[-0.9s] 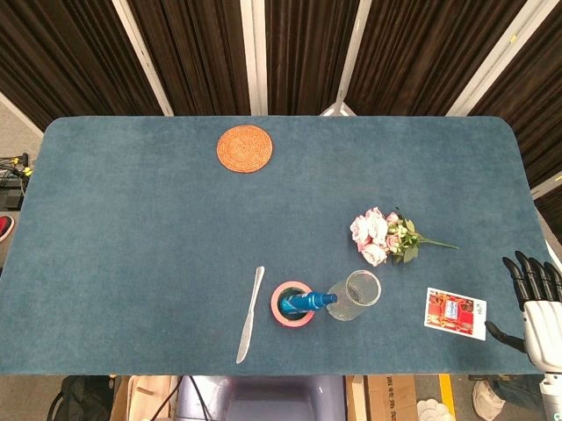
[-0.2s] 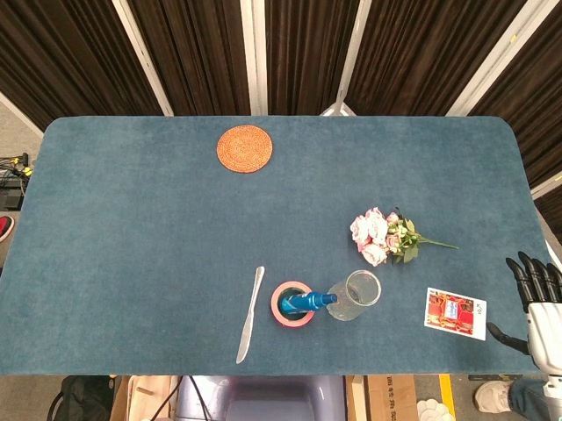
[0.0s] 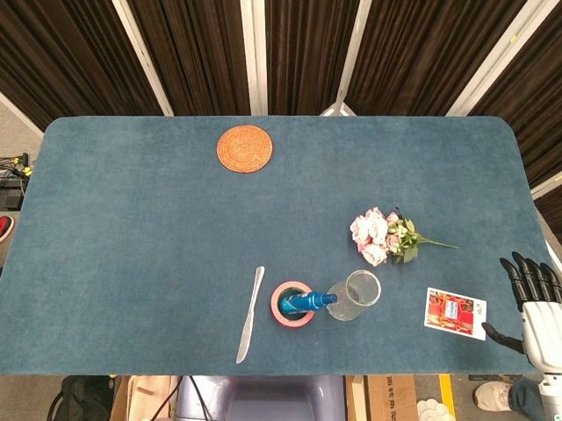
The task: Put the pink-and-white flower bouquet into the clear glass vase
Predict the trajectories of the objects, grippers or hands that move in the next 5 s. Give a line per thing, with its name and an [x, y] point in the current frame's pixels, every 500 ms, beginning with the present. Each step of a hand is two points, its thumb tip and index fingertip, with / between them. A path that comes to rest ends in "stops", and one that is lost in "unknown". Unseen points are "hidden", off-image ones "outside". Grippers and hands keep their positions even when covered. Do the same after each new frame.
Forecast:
pink-and-white flower bouquet: [387, 237] [387, 237] [387, 237] [387, 237] [387, 237] [385, 242] [386, 232] [420, 201] [431, 198] [413, 225] [406, 235]
right robot hand: [483, 324]/[501, 259] [463, 318]/[472, 252] [436, 287]/[437, 223] [411, 271]/[410, 215] [392, 260]/[390, 209] [388, 251]/[381, 219] [392, 240]/[388, 208] [429, 221]/[423, 197] [443, 224]/[434, 203] [428, 252]/[417, 227] [421, 260]/[409, 236]

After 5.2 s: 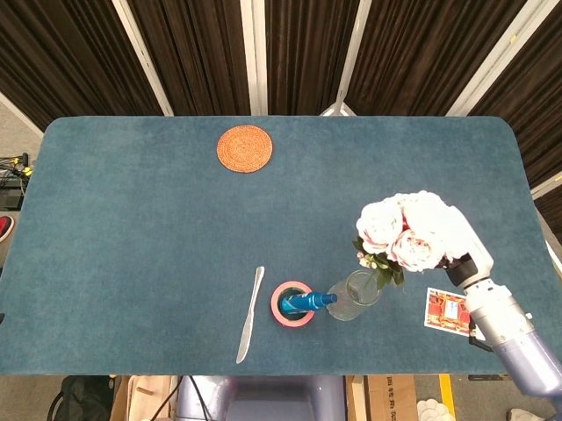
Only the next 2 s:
pink-and-white flower bouquet: [404, 238] [393, 258] [383, 272] [367, 292] [361, 300]
right robot hand: [417, 263]/[406, 239] [407, 281]/[394, 254] [400, 295]/[381, 261] [421, 317]/[406, 239] [468, 313]/[474, 235]

